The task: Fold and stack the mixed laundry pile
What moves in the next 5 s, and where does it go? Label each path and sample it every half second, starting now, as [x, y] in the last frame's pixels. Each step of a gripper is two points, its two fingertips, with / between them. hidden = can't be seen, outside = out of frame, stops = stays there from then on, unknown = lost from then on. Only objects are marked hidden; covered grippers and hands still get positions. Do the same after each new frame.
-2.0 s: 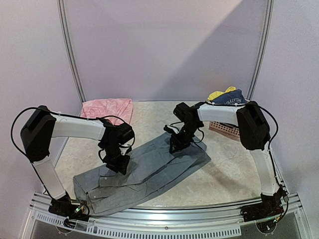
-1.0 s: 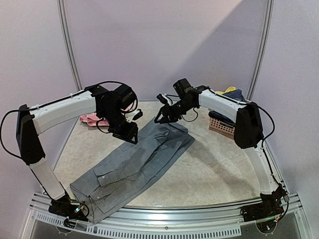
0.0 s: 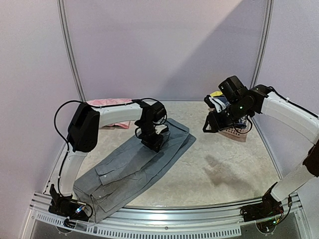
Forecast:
gray button-up shirt: [135, 168] [142, 156] [145, 152] [145, 152] [145, 152] [146, 152] [147, 151] [158, 151] [166, 151] stops
robot's left gripper: [153, 149]/[158, 152] [162, 133]/[167, 132] [157, 127]/[163, 124] [122, 130]/[129, 128] [104, 151]/[112, 150] [103, 159]/[110, 158] [110, 164]/[117, 162] [128, 168]/[135, 167] [141, 171]/[148, 171] [141, 174]/[148, 174] [130, 161]/[139, 163]
robot's right gripper: [204, 131]/[212, 129] [205, 132]/[214, 130] [188, 131]/[197, 132] [173, 137]/[181, 138] [169, 140]/[176, 141] [170, 141]/[176, 143] [174, 136]/[179, 138] [181, 127]/[186, 129] [186, 122]/[191, 125] [184, 118]/[188, 121] [184, 112]/[189, 115]

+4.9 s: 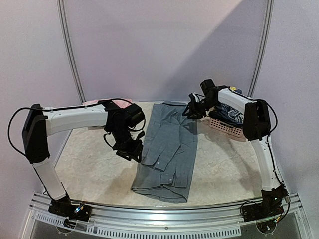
robot's left gripper: [131, 160]/[141, 162] [125, 168]/[133, 171] [125, 172]/[133, 175] [123, 173]/[131, 177] [120, 179]/[129, 182] [128, 185]/[134, 187] [130, 188]/[136, 190] [129, 189]/[136, 191] [129, 188]/[136, 191] [135, 190]/[136, 190] [140, 183]/[140, 183]
robot's right gripper: [183, 115]/[188, 117] [188, 113]/[195, 115] [198, 128]/[210, 132] [206, 152]/[220, 157] [199, 168]/[213, 171] [186, 188]/[200, 188] [180, 200]/[191, 199] [182, 201]/[188, 200] [184, 200]/[184, 200] [186, 200]/[186, 200] [188, 190]/[188, 190]

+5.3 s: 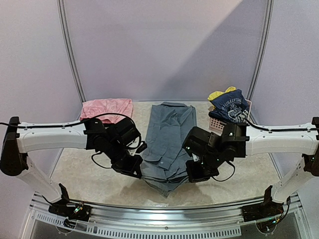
gray button-up shirt: [169, 147] [171, 139] [174, 134] [175, 131] stops
robot's left gripper: [141, 177]/[141, 177] [146, 161]/[146, 161] [152, 133]/[152, 133] [155, 122]/[155, 122] [155, 123]/[155, 123] [155, 124]/[155, 124] [153, 125]/[157, 123] [142, 109]/[154, 104] [161, 124]/[169, 123] [162, 144]/[169, 143] [160, 148]/[166, 148]
robot's right gripper: [190, 180]/[190, 180] [197, 158]/[197, 158] [198, 129]/[198, 129] [195, 119]/[195, 119] [195, 123]/[195, 123] [193, 123]/[193, 123] [188, 116]/[193, 118] [190, 99]/[198, 102] [175, 125]/[178, 125] [179, 144]/[181, 144] [183, 148]/[185, 149]

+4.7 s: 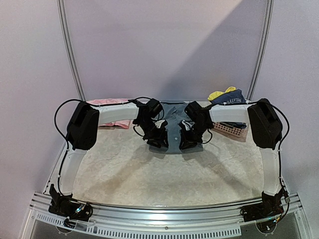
gray button-up shirt: [175, 128] [173, 129] [171, 130] [169, 131] [169, 131] [169, 131] [169, 131] [169, 131] [168, 132] [169, 139] [169, 146]
robot's left gripper: [161, 147]/[168, 146] [158, 149]/[165, 149] [154, 151]/[161, 151] [143, 144]/[155, 144] [135, 154]/[145, 154] [137, 155]/[145, 155] [136, 153]/[143, 152] [138, 153]/[141, 153] [139, 156]/[139, 156] [140, 163]/[140, 163] [137, 162]/[137, 162]
robot's right gripper: [181, 148]/[183, 148] [185, 149]/[187, 150] [203, 152]/[205, 152] [199, 144]/[207, 147] [192, 150]/[202, 153] [191, 155]/[198, 158] [189, 154]/[194, 156] [191, 156]/[191, 156] [192, 157]/[192, 158] [197, 161]/[197, 161] [205, 162]/[205, 162]

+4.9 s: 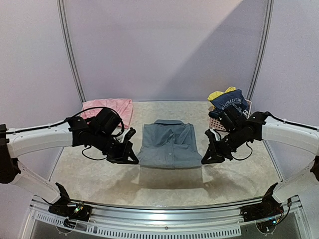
gray button-up shirt: [169, 145] [169, 151] [168, 152] [169, 149] [169, 147] [168, 148] [167, 148] [165, 148] stops
robot's left gripper: [137, 162]/[137, 162] [132, 157]/[132, 157] [133, 142]/[133, 142] [138, 130]/[139, 130] [144, 129]/[144, 129] [142, 130]/[142, 130] [128, 121]/[139, 117] [152, 135]/[159, 135] [159, 151]/[164, 151] [150, 164]/[155, 165] [148, 154]/[154, 155]
robot's right gripper: [203, 162]/[204, 162] [207, 152]/[207, 152] [203, 141]/[204, 141] [199, 130]/[199, 130] [198, 133]/[198, 133] [193, 134]/[194, 134] [186, 116]/[196, 118] [173, 126]/[181, 127] [166, 139]/[171, 141] [162, 138]/[167, 141] [163, 127]/[169, 130]

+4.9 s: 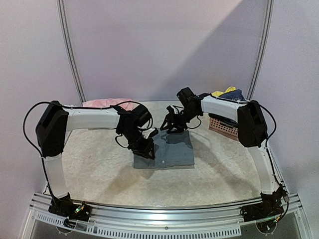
robot's left gripper: [148, 157]/[154, 158] [148, 146]/[154, 147] [148, 154]/[154, 154] [144, 160]/[149, 161] [137, 161]/[143, 162] [141, 146]/[146, 147] [140, 159]/[145, 160] [136, 166]/[140, 167] [134, 169]/[138, 170] [133, 160]/[139, 162] [112, 132]/[130, 135]
robot's right gripper: [162, 129]/[168, 132] [167, 135]/[174, 137] [170, 154]/[176, 155] [176, 161]/[182, 162] [188, 161]/[195, 161] [174, 130]/[180, 131] [173, 134]/[178, 135] [178, 138]/[183, 139] [186, 136]/[190, 136] [194, 125]/[200, 125] [193, 120]/[202, 119]

